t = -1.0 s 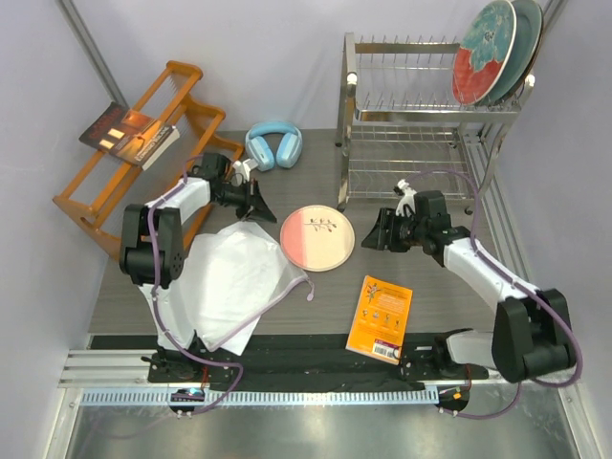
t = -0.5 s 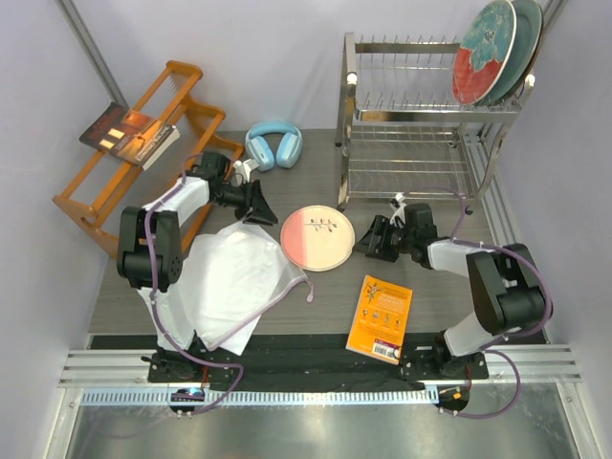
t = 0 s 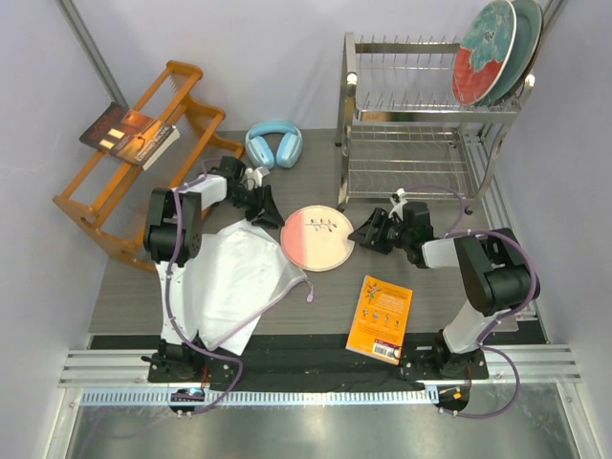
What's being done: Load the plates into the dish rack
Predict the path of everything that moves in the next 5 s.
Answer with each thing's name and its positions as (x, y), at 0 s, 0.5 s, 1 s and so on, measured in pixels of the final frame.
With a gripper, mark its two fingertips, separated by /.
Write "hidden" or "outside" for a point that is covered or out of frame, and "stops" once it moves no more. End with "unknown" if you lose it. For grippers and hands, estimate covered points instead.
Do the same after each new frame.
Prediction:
pink and cream plate: (318, 238) (322, 236) (322, 240) (324, 237) (332, 223) (332, 225) (330, 231) (329, 239) (326, 246) stops
robot's left gripper: (280, 227)/(285, 224) (292, 229)/(293, 229) (293, 229)/(293, 228) (281, 222)/(290, 219) (273, 219)/(286, 215) (294, 226)/(302, 220) (306, 225)/(307, 224) (304, 233)/(304, 232) (302, 238)/(302, 237) stops
robot's right gripper: (350, 237)/(361, 243) (349, 231)/(357, 237) (349, 235)/(352, 237) (351, 227)/(354, 229) (359, 217)/(361, 219) (360, 216)/(362, 218) (361, 223)/(362, 225) (358, 231)/(364, 238) (353, 233)/(360, 241) (351, 237)/(354, 241) (346, 241)/(349, 243)

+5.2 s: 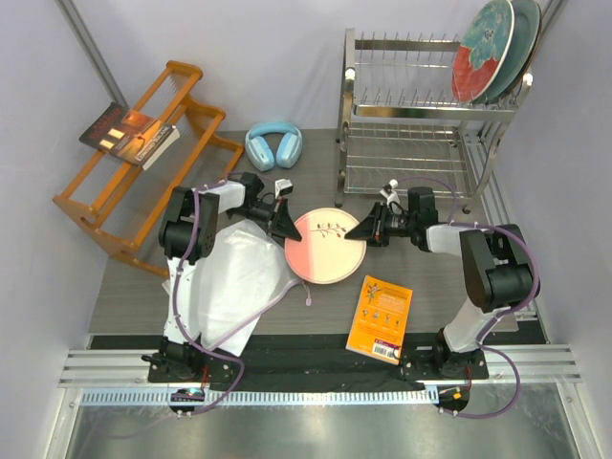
pink and cream plate: (325, 246) (340, 222) (381, 113) (441, 47) (471, 40) (469, 46) (466, 50) stops
robot's left gripper: (302, 241)/(303, 239) (296, 235)/(302, 224) (246, 170)/(272, 182) (235, 166)/(266, 171) (243, 173)/(273, 178) (247, 177)/(276, 180) (250, 180)/(278, 183) (251, 181)/(279, 183) (255, 181)/(283, 183) (250, 171)/(280, 177) (240, 163)/(272, 174)
robot's right gripper: (346, 238)/(348, 240) (361, 219)/(363, 222) (388, 122)/(390, 122) (466, 24)/(473, 23) (498, 20)/(506, 20) (474, 31)/(481, 30) (472, 35)/(480, 34) (459, 31)/(489, 29) (477, 11)/(530, 8) (478, 46)/(535, 42) (470, 114)/(519, 115)

